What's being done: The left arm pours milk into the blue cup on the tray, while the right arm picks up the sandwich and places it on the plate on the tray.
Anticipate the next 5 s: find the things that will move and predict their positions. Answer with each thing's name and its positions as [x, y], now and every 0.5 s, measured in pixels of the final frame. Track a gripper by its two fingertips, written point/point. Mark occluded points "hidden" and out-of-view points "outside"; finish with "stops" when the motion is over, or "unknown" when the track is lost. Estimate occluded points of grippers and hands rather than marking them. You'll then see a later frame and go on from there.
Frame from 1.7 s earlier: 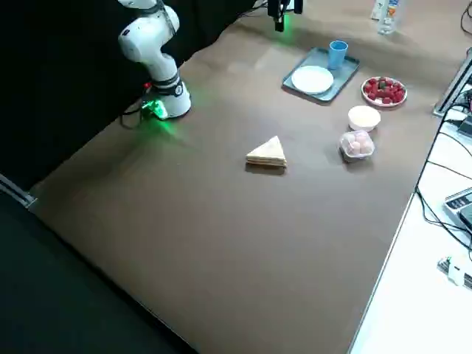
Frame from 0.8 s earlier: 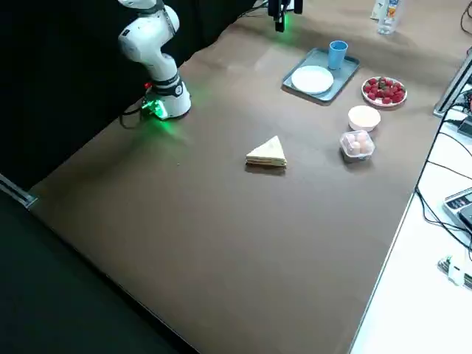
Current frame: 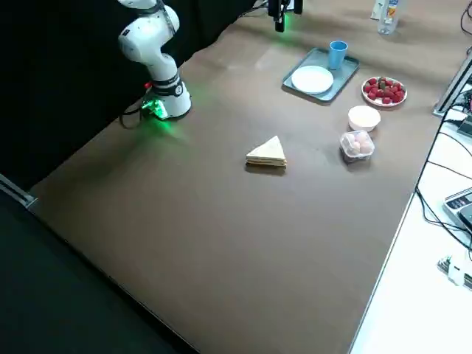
robot's left gripper: outside outside outside outside outside outside outside outside outside/[395, 0] stops
robot's right gripper: [280, 31]/[297, 14] [280, 31]/[297, 14] [280, 36]/[296, 19] [284, 76]/[299, 60] [281, 109]/[294, 93] [272, 136]/[282, 114] [272, 152]/[279, 128] [268, 160]/[274, 137] [268, 161]/[274, 138] [267, 165]/[272, 143] [265, 163]/[270, 143]

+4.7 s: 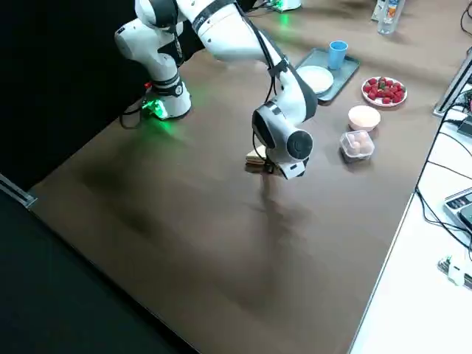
triangular sandwich: [268, 153] [268, 150] [269, 146] [275, 134] [294, 108] [312, 82] [314, 78] [315, 76] [316, 73] [314, 78] [313, 78]
robot's left gripper: [381, 1]/[391, 3] outside outside outside outside outside [358, 9]/[369, 10] [356, 14]/[367, 15] [356, 15]/[367, 17] [357, 16]/[367, 17] [366, 11]/[377, 12]
robot's right gripper: [266, 165]/[272, 144] [265, 159]/[269, 145] [266, 154]/[267, 149] [271, 142]/[272, 137] [295, 103]/[297, 99] [310, 82]/[312, 79] [326, 74]/[327, 71] [316, 74]/[318, 72] [314, 76]/[317, 70] [312, 79]/[320, 67] [323, 88]/[333, 73]

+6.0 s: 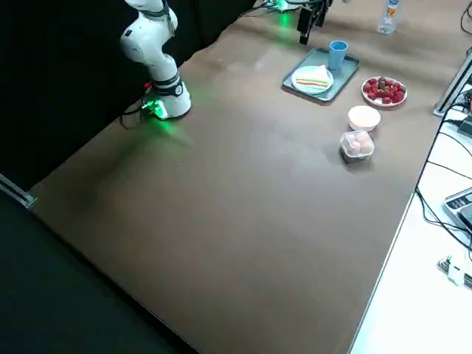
robot's right gripper: [304, 44]/[318, 27] [293, 28]/[308, 12] [289, 21]/[304, 5] [289, 16]/outside [282, 21]/[298, 5] [282, 37]/[300, 21] [282, 35]/[300, 19] stops

